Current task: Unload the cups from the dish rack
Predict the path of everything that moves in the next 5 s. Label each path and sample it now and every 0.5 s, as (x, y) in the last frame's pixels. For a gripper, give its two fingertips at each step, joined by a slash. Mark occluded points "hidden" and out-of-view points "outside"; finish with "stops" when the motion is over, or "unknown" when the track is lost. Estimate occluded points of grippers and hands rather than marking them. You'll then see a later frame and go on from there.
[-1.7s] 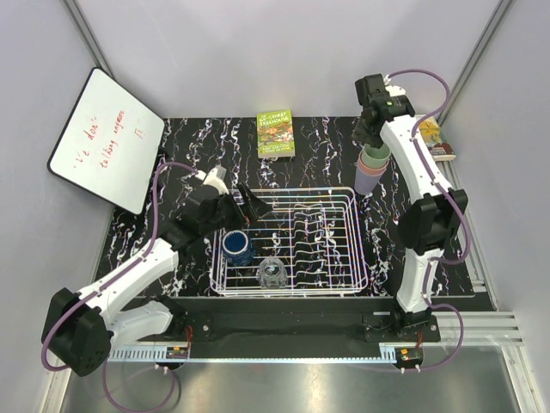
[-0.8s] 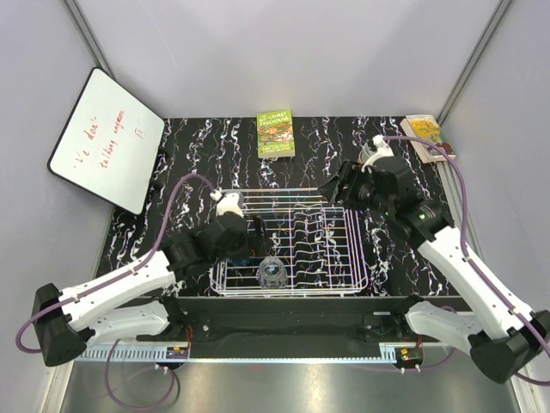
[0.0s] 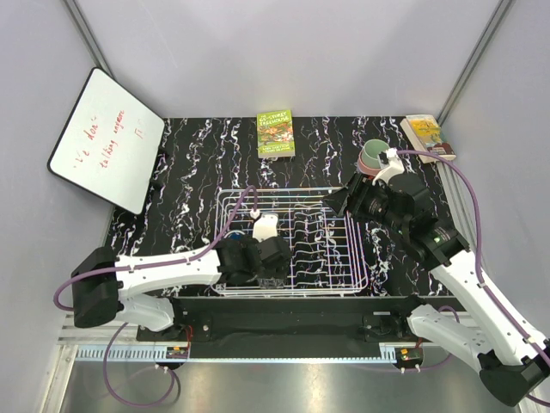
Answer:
clear glass tumbler: (272, 273) (272, 273) (273, 222) (286, 209) (291, 199) (292, 201) (297, 208) (329, 176) (324, 124) (335, 158) (331, 168)
robot's left gripper: (261, 264)/(284, 266) (260, 261)/(282, 264) (250, 206)/(270, 209) (272, 195)/(283, 195) (282, 189)/(284, 188) (284, 190)/(284, 190) (287, 194)/(287, 193) (257, 191)/(273, 184) (215, 223)/(241, 209) (213, 227)/(239, 214) (214, 230)/(241, 218)
robot's right gripper: (324, 199)/(340, 202) (324, 199)/(340, 202) (328, 194)/(347, 197) (314, 202)/(326, 204) (311, 203)/(318, 202) (299, 198)/(302, 197) (296, 202)/(296, 202) (325, 180)/(325, 180) (314, 116)/(314, 116) (324, 150)/(324, 150) (322, 165)/(322, 165)

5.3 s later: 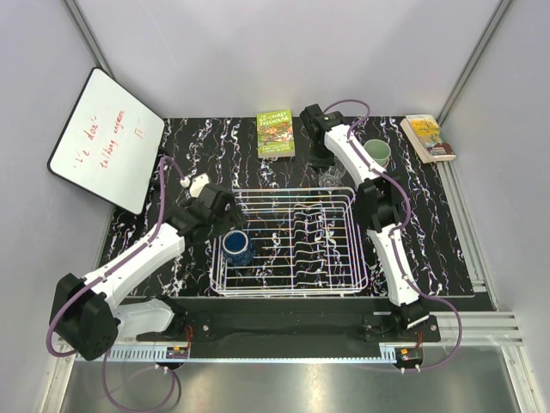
dark blue mug: (237, 248) (237, 248) (237, 248) (239, 249) (240, 248) (245, 241) (248, 239) (256, 231) (263, 229) (265, 246) (260, 250)
robot's left gripper: (215, 231)/(241, 218) (215, 231)/(242, 218) (213, 224)/(241, 213) (222, 235)/(252, 229) (221, 246)/(251, 241) (229, 238)/(259, 232) (232, 234)/(262, 229) (243, 228)/(271, 221) (247, 226)/(275, 218) (248, 243)/(277, 241) (242, 247)/(272, 246)
robot's right gripper: (322, 173)/(322, 173) (318, 179)/(324, 180) (299, 132)/(328, 140) (302, 191)/(328, 194) (302, 211)/(326, 211) (302, 213)/(326, 214) stops

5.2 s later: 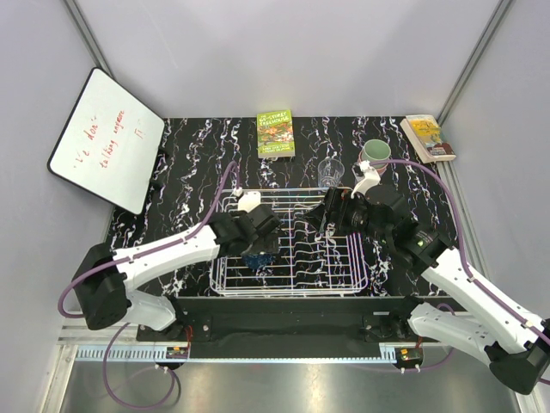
dark blue mug: (258, 251) (255, 252) (255, 252) (256, 254) (258, 248) (269, 231) (284, 219) (290, 219) (293, 219) (291, 217) (304, 212)
robot's left gripper: (240, 246)/(271, 244) (241, 237)/(272, 234) (237, 246)/(267, 241) (239, 253)/(268, 248) (241, 253)/(270, 250) (250, 220)/(278, 220) (267, 222)/(284, 223) (285, 217)/(290, 220) (287, 218)/(289, 221) (287, 218)/(287, 223) (278, 205)/(290, 208)
robot's right gripper: (305, 216)/(328, 216) (305, 216)/(328, 216) (305, 217)/(328, 217) (304, 218)/(327, 218) (304, 218)/(327, 218) (312, 209)/(337, 210) (320, 200)/(342, 201) (308, 214)/(324, 213) (293, 212)/(301, 210) (289, 213)/(289, 213) (306, 218)/(306, 218)

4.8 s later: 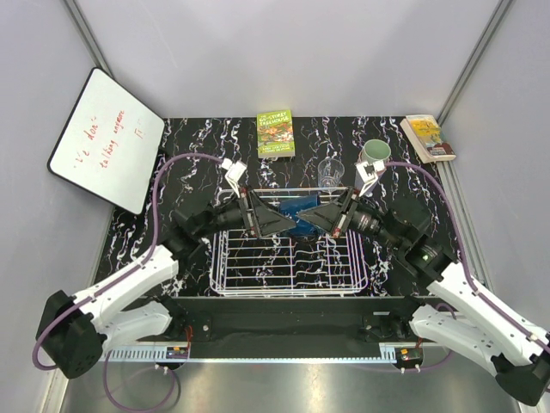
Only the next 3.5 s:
dark blue mug: (301, 216) (312, 205) (299, 181) (293, 169) (296, 171) stops
robot's left gripper: (288, 214)/(294, 220) (246, 205)/(266, 198) (226, 220)/(250, 209) (222, 225)/(247, 213) (222, 227)/(247, 216) (222, 229)/(247, 217) (223, 228)/(248, 217) (217, 231)/(244, 221)
robot's right gripper: (301, 213)/(301, 213) (309, 199)/(309, 199) (286, 161)/(286, 161) (279, 157)/(279, 157) (289, 171)/(289, 171) (287, 174)/(288, 174) (277, 162)/(299, 161) (304, 161)/(336, 161)

